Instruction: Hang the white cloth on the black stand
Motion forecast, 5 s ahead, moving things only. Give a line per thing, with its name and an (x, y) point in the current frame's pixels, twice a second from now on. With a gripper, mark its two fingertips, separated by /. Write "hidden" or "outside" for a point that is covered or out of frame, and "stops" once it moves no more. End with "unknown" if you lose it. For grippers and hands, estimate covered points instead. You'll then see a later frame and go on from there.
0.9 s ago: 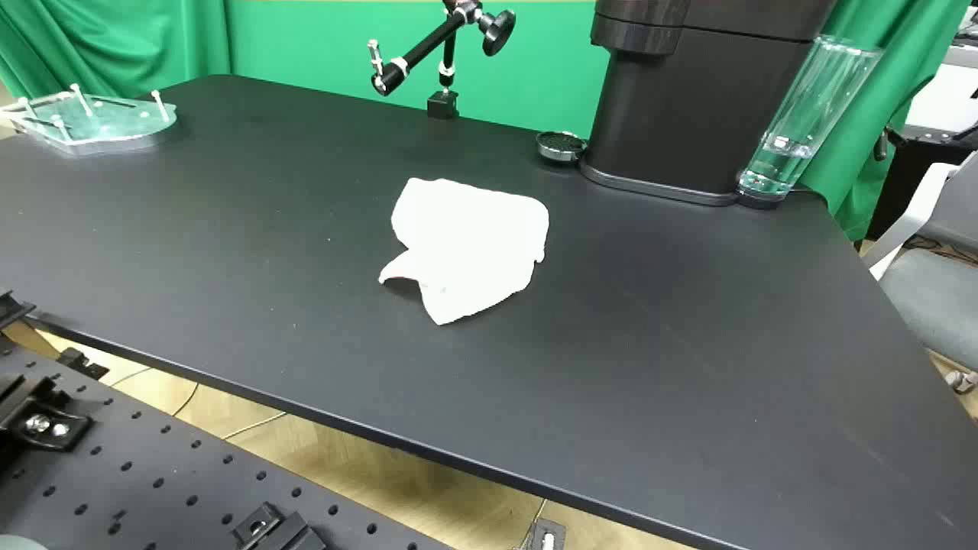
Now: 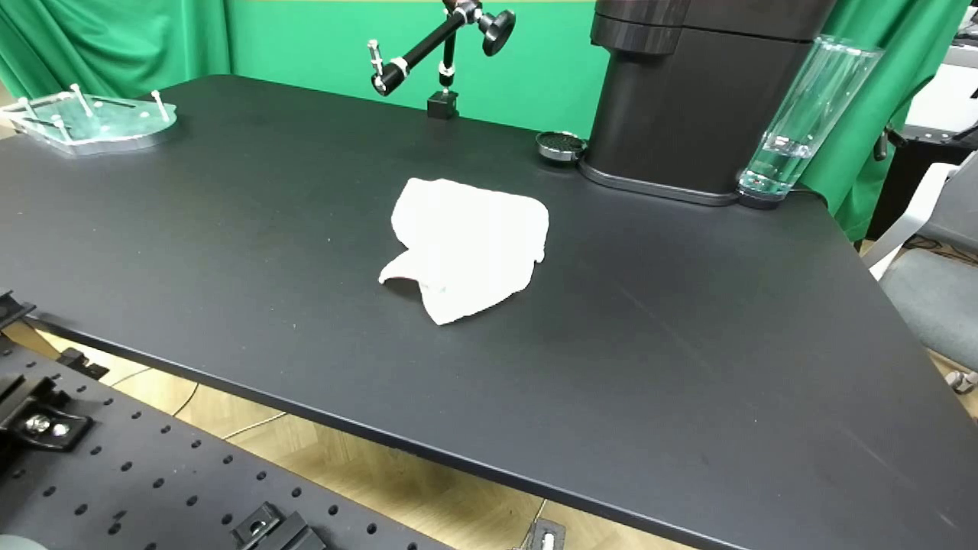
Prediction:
white cloth: (469, 246) (469, 246) (469, 246) (469, 246) (469, 246) (469, 246) (469, 246) (469, 246) (466, 241) (430, 200) (374, 125)
gripper: outside (527, 58)/(394, 47) (461, 74)/(354, 67) (459, 115)/(361, 111) (478, 157)/(382, 160) (465, 237)/(379, 236) (452, 270)/(382, 256) (440, 281)/(406, 268) (439, 254)/(437, 254) (388, 151)/(387, 151) (340, 28)/(339, 28)

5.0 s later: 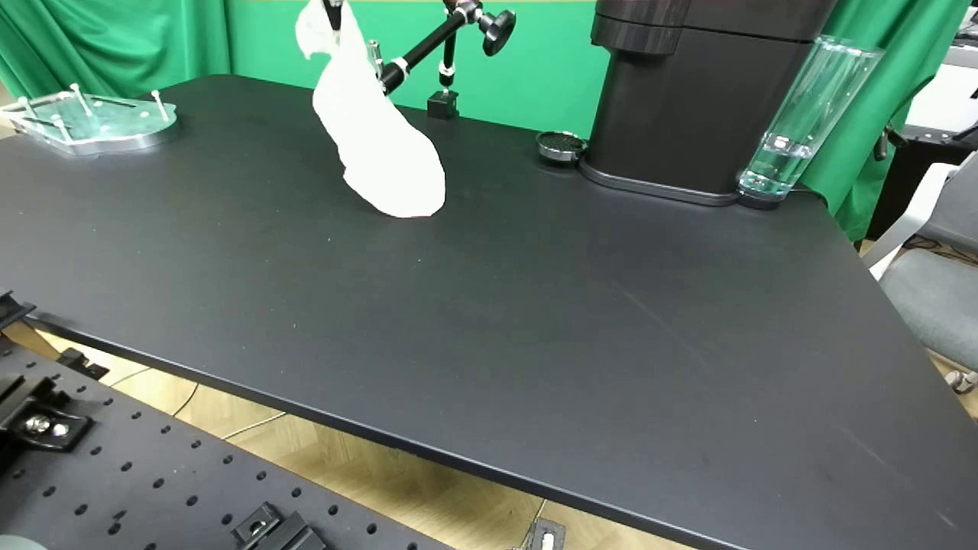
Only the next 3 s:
white cloth: (374, 125) (373, 116) (381, 119) (401, 110) (412, 95) stops
gripper: (340, 28)/(339, 28) outside (399, 34)/(398, 34) (450, 48)/(449, 48) (476, 55)/(476, 55) (479, 79)/(476, 79) (489, 104)/(468, 107)

